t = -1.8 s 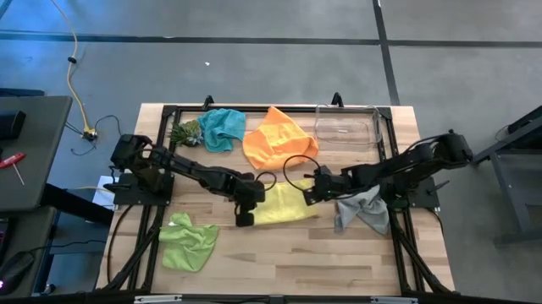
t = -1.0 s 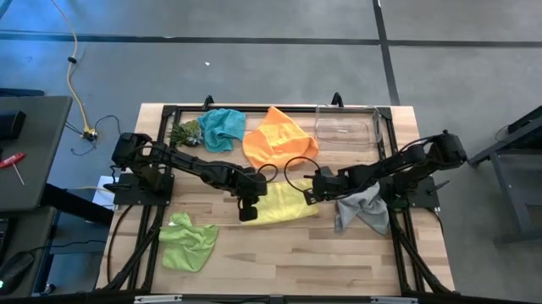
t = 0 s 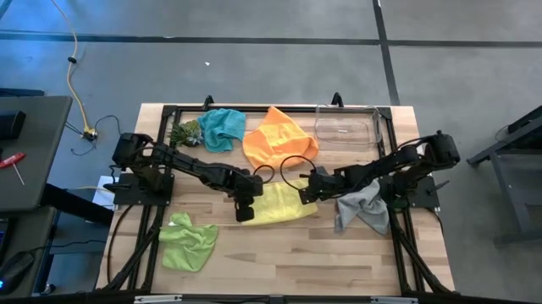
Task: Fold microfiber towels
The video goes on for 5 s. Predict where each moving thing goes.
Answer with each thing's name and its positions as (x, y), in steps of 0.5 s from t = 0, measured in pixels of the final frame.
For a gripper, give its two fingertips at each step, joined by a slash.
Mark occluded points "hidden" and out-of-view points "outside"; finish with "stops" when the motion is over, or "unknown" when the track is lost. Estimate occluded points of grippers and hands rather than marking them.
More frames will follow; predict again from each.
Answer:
robot's left gripper: (253, 202)/(253, 202) (255, 202)/(255, 202) (261, 201)/(261, 201) (262, 199)/(262, 199) (264, 201)/(264, 201) (264, 203)/(264, 203) (266, 205)/(266, 205) (269, 205)/(269, 205) (264, 205)/(264, 205) (267, 204)/(267, 204) (270, 200)/(270, 200)
robot's right gripper: (306, 199)/(312, 198) (317, 193)/(317, 193) (316, 194)/(317, 194) (316, 194)/(316, 194) (316, 194)/(316, 194) (316, 194)/(316, 194) (316, 194)/(316, 194) (316, 193)/(316, 193) (305, 193)/(305, 193) (293, 189)/(293, 189) (284, 195)/(284, 195)

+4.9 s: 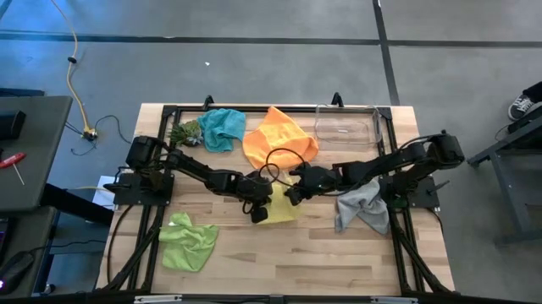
yellow towel: (276, 200) (275, 201) (273, 202) (270, 203) (266, 203) (264, 203) (264, 203) (264, 203) (264, 203) (263, 203) (245, 200)
robot's left gripper: (271, 201)/(271, 201) (263, 193)/(263, 193) (246, 200)/(246, 200) (247, 201)/(247, 201) (241, 194)/(241, 194) (235, 186)/(235, 186) (240, 195)/(240, 195) (254, 196)/(254, 196) (246, 165)/(246, 165) (214, 150)/(214, 150) (212, 149)/(212, 149)
robot's right gripper: (285, 195)/(285, 195) (283, 194)/(283, 194) (270, 197)/(270, 197) (255, 203)/(255, 203) (256, 204)/(256, 203) (262, 192)/(268, 187) (281, 191)/(281, 190) (282, 202)/(282, 202) (272, 202)/(272, 202) (267, 205)/(267, 205) (260, 205)/(260, 205)

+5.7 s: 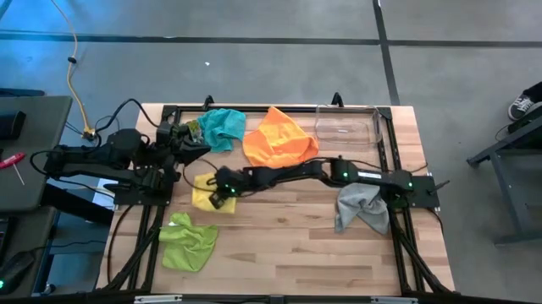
grey towel: (361, 203) (361, 203) (361, 203) (361, 203) (361, 203) (361, 203) (361, 203) (359, 203) (344, 198) (312, 190) (303, 197)
robot's left gripper: (211, 148)/(211, 148) (211, 147)/(211, 147) (206, 145)/(206, 145) (193, 142)/(193, 142) (222, 151)/(222, 151) (253, 160)/(253, 160) (254, 161)/(254, 161) (254, 162)/(254, 162) (254, 166)/(254, 166) (263, 179)/(263, 179) (278, 195)/(278, 206)
robot's right gripper: (216, 191)/(216, 191) (217, 182)/(217, 182) (260, 180)/(260, 180) (306, 181)/(306, 181) (361, 184)/(361, 184) (357, 179)/(365, 176) (353, 179)/(364, 178) (355, 180)/(358, 180) (329, 173)/(329, 173) (303, 172)/(303, 172) (291, 194)/(291, 194)

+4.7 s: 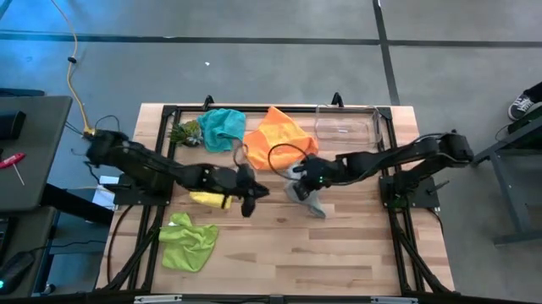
grey towel: (304, 191) (302, 201) (290, 214) (286, 214) (282, 214) stops
robot's left gripper: (269, 191)/(270, 194) (280, 192)/(280, 206) (271, 194)/(271, 207) (273, 188)/(274, 202) (268, 186)/(269, 201) (268, 181)/(271, 195) (263, 182)/(264, 196) (266, 183)/(267, 198) (267, 179)/(269, 194) (269, 179)/(271, 195) (269, 176)/(271, 190)
robot's right gripper: (295, 186)/(295, 186) (290, 196)/(290, 196) (284, 199)/(284, 199) (279, 197)/(279, 197) stops

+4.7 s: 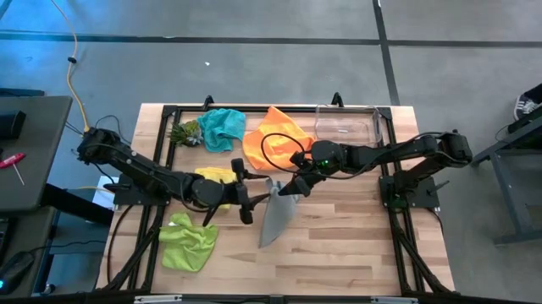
grey towel: (279, 211) (279, 211) (280, 212) (278, 210) (275, 209) (271, 209) (270, 209) (270, 209) (270, 209) (270, 209) (271, 203)
robot's left gripper: (270, 177)/(272, 192) (270, 182)/(271, 190) (271, 187)/(271, 190) (265, 188)/(265, 188) (241, 180)/(241, 180) (244, 198)/(244, 198) (245, 197)/(245, 197) (245, 198)/(245, 198) (246, 198)/(246, 198) (246, 198)/(246, 198) (242, 191)/(242, 191)
robot's right gripper: (279, 194)/(279, 194) (279, 194)/(279, 194) (279, 195)/(279, 195) (279, 194)/(279, 194) (275, 175)/(276, 171) (289, 220)/(288, 210) (274, 247)/(273, 235) (255, 254)/(254, 243) (257, 250)/(256, 243) (259, 249)/(259, 245) (269, 231)/(269, 231)

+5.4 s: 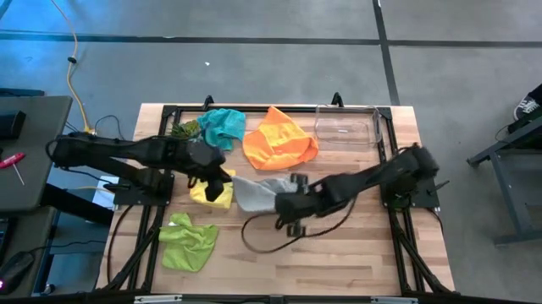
grey towel: (266, 195) (279, 187) (287, 187) (284, 182) (285, 168) (288, 159) (285, 180) (283, 196) (284, 202) (286, 208) (286, 212)
robot's left gripper: (233, 180)/(233, 180) (235, 182)/(235, 182) (238, 174)/(238, 174) (236, 170)/(236, 170) (239, 147)/(239, 147) (250, 137)/(250, 137) (247, 191)/(247, 191) (235, 220)/(235, 220) (236, 251)/(236, 251) (240, 244)/(240, 244) (249, 204)/(249, 204)
robot's right gripper: (284, 205)/(284, 205) (322, 181)/(322, 181) (336, 175)/(336, 175) (330, 173)/(330, 173) (331, 158)/(331, 158) (330, 151)/(330, 151) (325, 187)/(325, 187) (319, 217)/(319, 217) (318, 244)/(318, 244) (321, 239)/(321, 239) (323, 205)/(323, 205)

